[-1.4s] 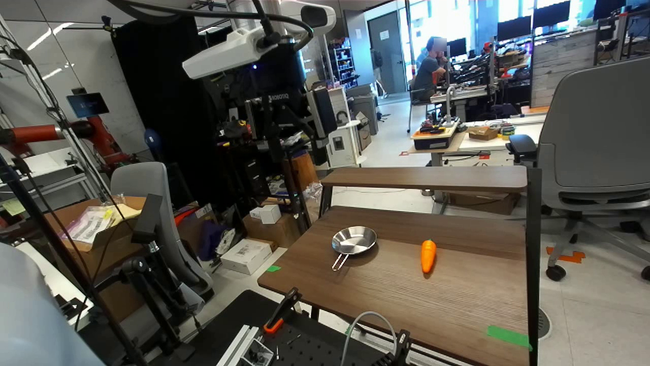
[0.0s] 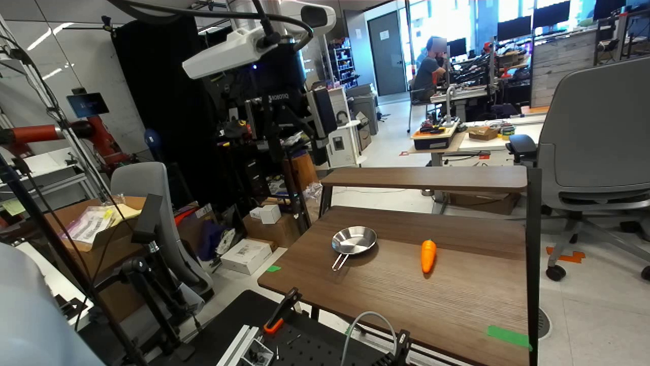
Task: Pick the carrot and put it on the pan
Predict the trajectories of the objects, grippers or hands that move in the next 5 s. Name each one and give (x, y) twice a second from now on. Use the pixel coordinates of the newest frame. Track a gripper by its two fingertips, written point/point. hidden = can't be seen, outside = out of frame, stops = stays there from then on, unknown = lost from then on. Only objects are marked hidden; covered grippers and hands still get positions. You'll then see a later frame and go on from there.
gripper: (321, 162)/(282, 160) (321, 162)/(282, 160) (321, 162)/(282, 160) (321, 162)/(282, 160) (321, 162)/(282, 160) (321, 163)/(281, 160) (322, 164)/(282, 161) (332, 176)/(293, 170) (354, 188)/(315, 181) (391, 199)/(351, 193) (426, 203)/(384, 201)

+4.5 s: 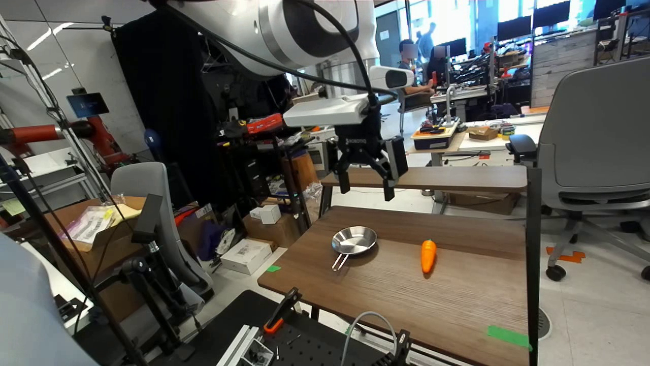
gripper: (388, 198)/(348, 192) (424, 202)/(382, 201) (440, 210)/(400, 208) (448, 210)/(410, 208) (449, 215)/(413, 213) (436, 230)/(401, 226) (434, 236)/(399, 231) (442, 251)/(406, 245) (443, 254)/(407, 248) (448, 245)/(413, 240) (450, 251)/(415, 246)

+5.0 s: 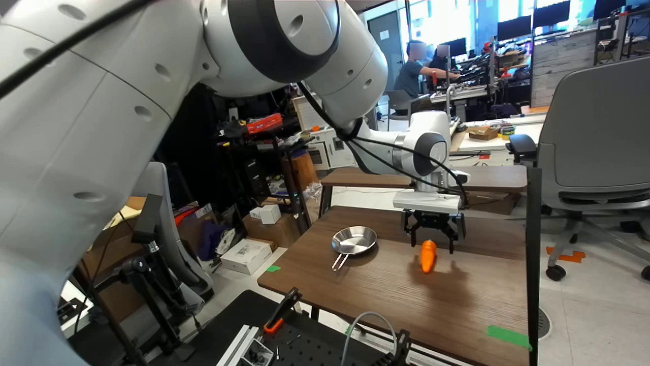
orange toy carrot: (429, 255) (429, 255) (429, 254) (430, 252) (423, 242) (409, 225) (395, 208) (387, 194) (382, 186) (378, 186) (375, 192)
gripper: (450, 251)/(415, 246) (448, 256)/(414, 250) (443, 257)/(421, 253) (439, 257)/(425, 254) (440, 239)/(425, 237) (426, 215)/(410, 213) (404, 203)/(389, 202) (399, 196)/(384, 195) (395, 184)/(380, 183) (389, 186)/(374, 186) (386, 193)/(372, 192)

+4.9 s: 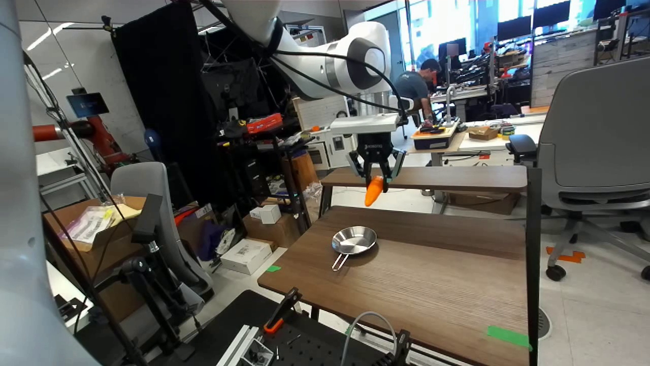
orange toy carrot: (375, 190) (375, 203) (369, 205) (368, 205) (374, 203) (380, 200) (383, 197) (377, 197) (366, 204) (363, 209) (360, 210)
gripper: (386, 191)/(372, 190) (386, 205)/(373, 203) (376, 206)/(364, 205) (378, 207)/(365, 206) (385, 205)/(372, 206) (389, 200)/(376, 201) (396, 198)/(383, 198) (386, 199)/(373, 198) (377, 209)/(364, 206) (375, 213)/(361, 210) (372, 213)/(359, 210)

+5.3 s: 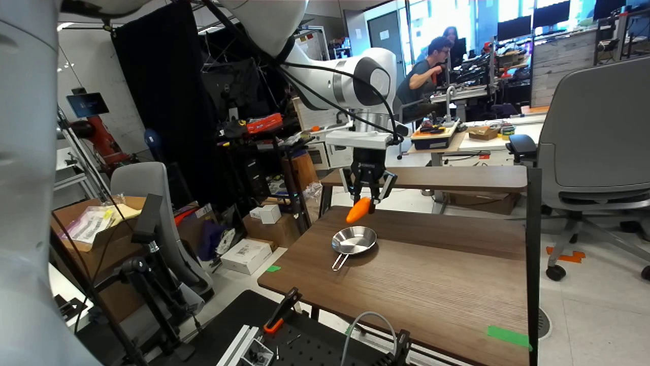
orange toy carrot: (359, 210) (359, 210) (359, 211) (358, 211) (355, 211) (349, 212) (343, 213) (340, 217) (342, 224) stops
gripper: (372, 213)/(358, 210) (371, 213)/(358, 210) (371, 214)/(358, 211) (370, 214)/(357, 211) (366, 211)/(354, 210) (359, 211)/(347, 211) (349, 212)/(338, 212) (348, 217)/(337, 217) (350, 225)/(339, 224) (354, 226)/(343, 226) (355, 229)/(344, 228)

